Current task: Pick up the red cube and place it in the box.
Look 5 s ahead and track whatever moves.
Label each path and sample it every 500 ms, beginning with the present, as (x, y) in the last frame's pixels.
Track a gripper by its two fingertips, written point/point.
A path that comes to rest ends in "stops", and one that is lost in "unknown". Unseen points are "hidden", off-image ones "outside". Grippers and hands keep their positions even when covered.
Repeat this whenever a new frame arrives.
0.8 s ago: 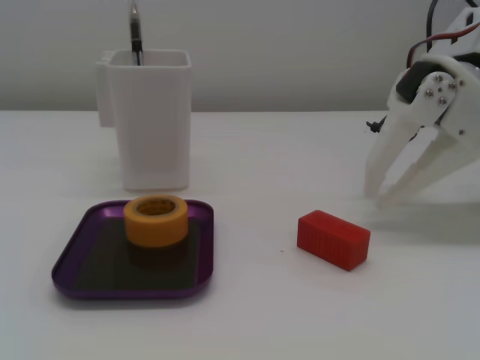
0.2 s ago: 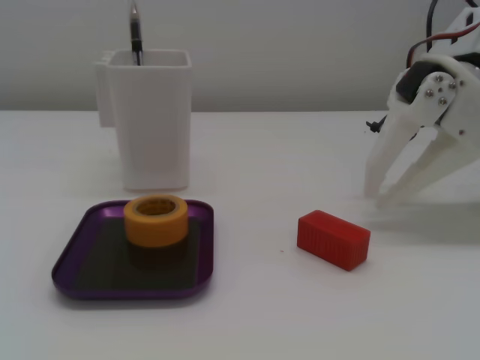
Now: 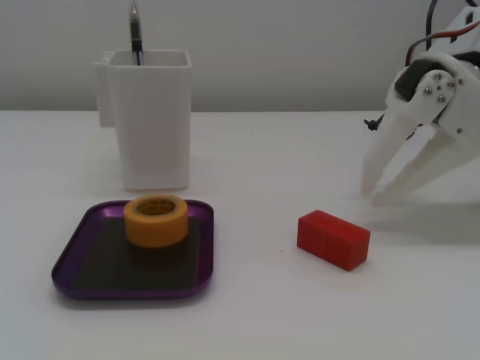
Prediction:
red block: (333, 240) (333, 240) (333, 240) (332, 241) (331, 226) (278, 223) (191, 230) (123, 249) (135, 254) (147, 254) (145, 254)
white robot gripper: (365, 193)/(374, 202) (342, 110)/(353, 127) (324, 178)/(355, 177) (306, 247)/(357, 226) (309, 246)/(354, 223) (257, 240)/(300, 227) (163, 242)/(211, 245) (92, 257)/(144, 270) (105, 264)/(156, 273) (89, 235)/(172, 249) outside

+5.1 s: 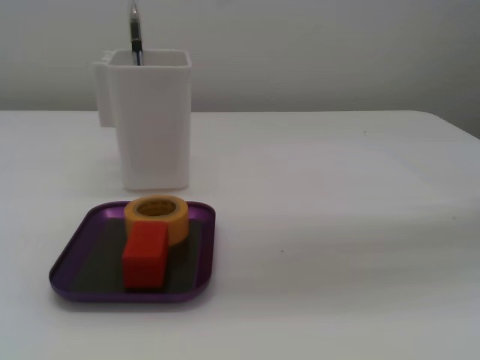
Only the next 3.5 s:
white robot gripper: outside outside (322, 138)/(372, 173) (328, 166)/(366, 195) (353, 184)/(367, 195) stops

